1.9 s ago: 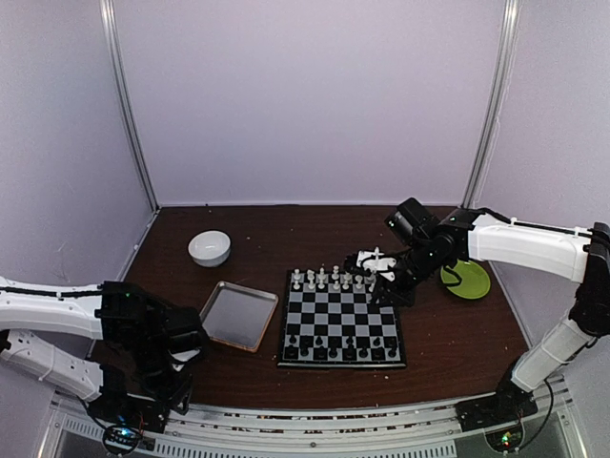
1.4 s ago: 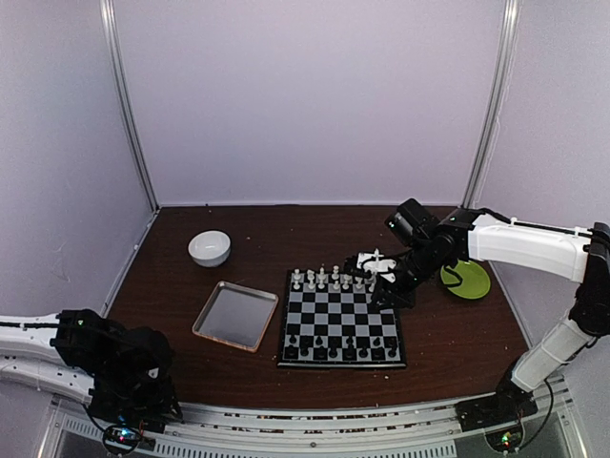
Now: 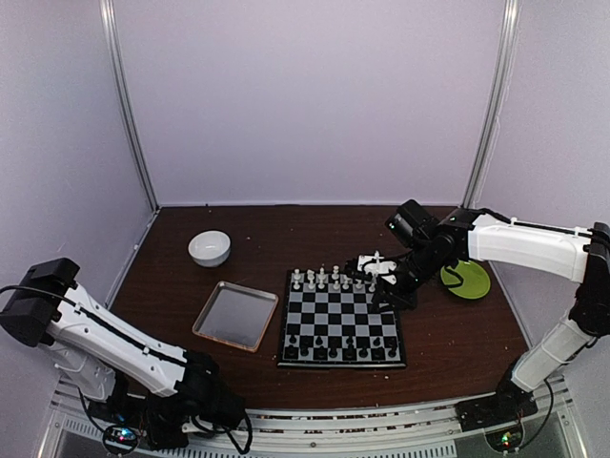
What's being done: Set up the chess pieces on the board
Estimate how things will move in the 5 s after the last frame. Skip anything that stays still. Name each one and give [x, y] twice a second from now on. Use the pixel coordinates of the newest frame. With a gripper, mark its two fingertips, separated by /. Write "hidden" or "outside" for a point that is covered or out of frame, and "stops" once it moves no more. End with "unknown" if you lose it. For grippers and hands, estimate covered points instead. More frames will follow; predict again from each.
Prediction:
left gripper: [152, 445]/[175, 446] [151, 446]/[172, 448] [149, 448]/[169, 450] [146, 447]/[166, 450] [144, 445]/[163, 447] [142, 446]/[161, 449] [141, 448]/[160, 451] [143, 449]/[162, 452] [144, 448]/[163, 451] [152, 450]/[171, 451] [189, 416]/[206, 414]

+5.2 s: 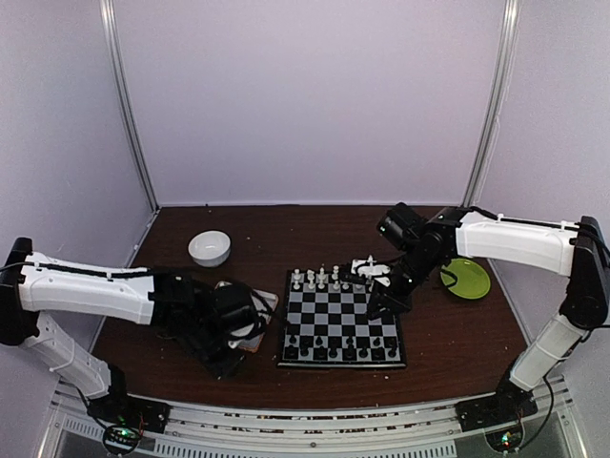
left gripper: [217, 378]/[232, 374] [248, 327]/[259, 324] [251, 332]/[259, 329] [252, 327]/[263, 324] [247, 328]/[256, 326] [242, 331]/[255, 328] [239, 334]/[259, 328] [241, 335]/[261, 327] [244, 334]/[263, 326] [241, 329]/[259, 324] [237, 327]/[256, 323]
right gripper: [367, 316]/[373, 320] [370, 304]/[377, 306] stops

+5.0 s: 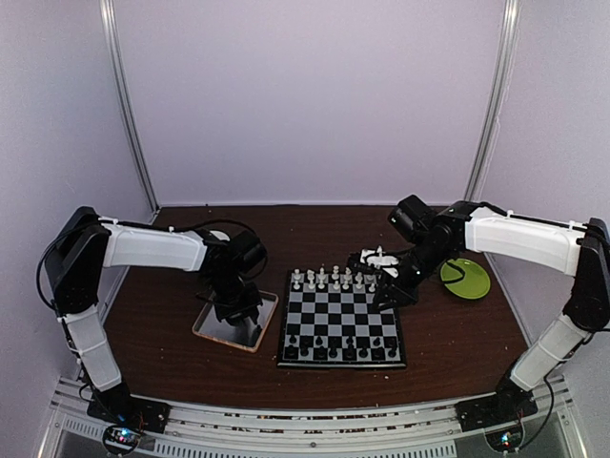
left gripper: [237, 326]/[256, 323] [242, 331]/[258, 329] [246, 333]/[257, 333] [236, 317]/[248, 315] [247, 331]/[259, 325] [251, 340]/[263, 331] [250, 340]/[263, 331] [252, 336]/[266, 326] [251, 337]/[265, 326] [248, 334]/[262, 323] [245, 329]/[258, 318]

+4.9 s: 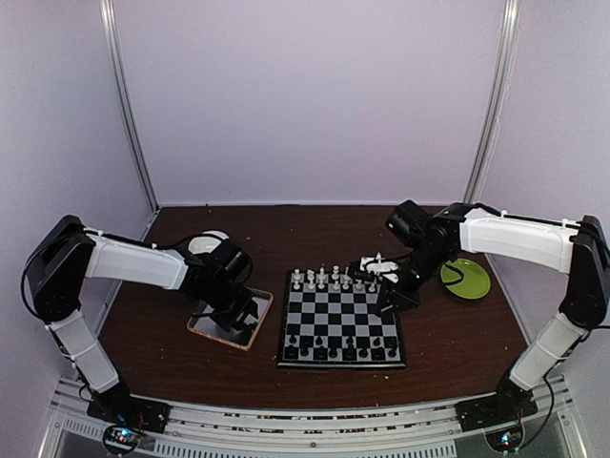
black chess pawn: [253, 325] [254, 322] [254, 321] [254, 321] [256, 319] [253, 327] [247, 340] stops
left gripper: [245, 330]/[258, 319] [248, 320]/[258, 314] [243, 317]/[254, 314] [242, 318]/[254, 316] [249, 318]/[259, 316] [251, 319]/[258, 318] [244, 310]/[252, 309] [244, 310]/[252, 307] [242, 331]/[249, 328] [241, 342]/[248, 338] [241, 345]/[249, 340]

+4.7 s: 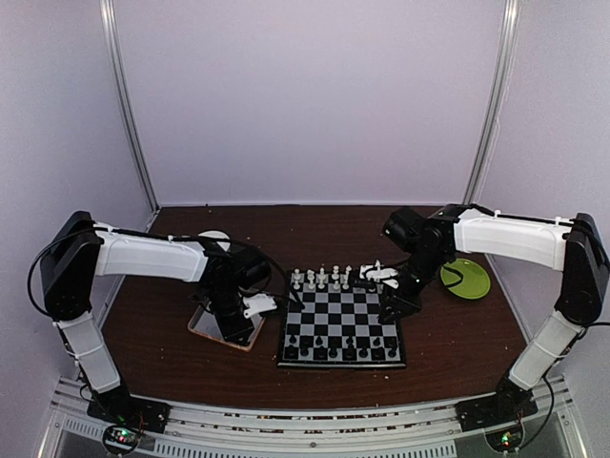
black chess pawn: [245, 343] [245, 343] [245, 343] [245, 343] [240, 325] [287, 284] [320, 267] [327, 269] [328, 268] [329, 268] [336, 274]
left gripper: [241, 344]/[249, 340] [241, 345]/[250, 341] [242, 346]/[250, 342] [242, 346]/[249, 342] [237, 327]/[244, 324] [284, 287]/[289, 283] [317, 270]/[320, 265] [324, 271]/[327, 267] [324, 271]/[327, 266] [323, 273]/[328, 266] [319, 280]/[325, 272]
right gripper: [378, 321]/[384, 323] [377, 322]/[383, 324] [377, 322]/[383, 324] [377, 322]/[383, 325] [373, 310]/[380, 313] [353, 270]/[358, 273] [332, 263]/[336, 266] [328, 262]/[333, 266] [329, 261]/[333, 266] [327, 263]/[331, 266] [334, 272]/[338, 274]

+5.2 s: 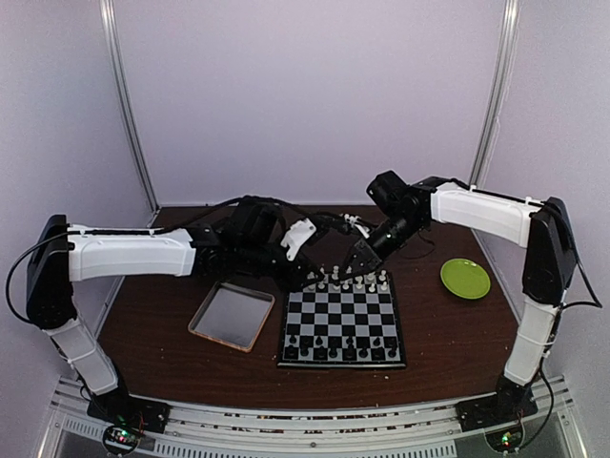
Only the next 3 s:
black chess pawn: [340, 278] [371, 313] [368, 328] [363, 338] stops
left gripper: [317, 283]/[323, 276] [299, 291]/[306, 283] [296, 290]/[303, 282] [295, 290]/[302, 282] [295, 290]/[301, 282] [284, 284]/[290, 277] [248, 248]/[260, 235]
right gripper: [338, 276]/[342, 279] [370, 310]/[373, 313] [366, 324]/[370, 327] [361, 334]/[366, 335] [360, 337]/[367, 337] [367, 312]/[373, 315] [415, 242]/[430, 260]

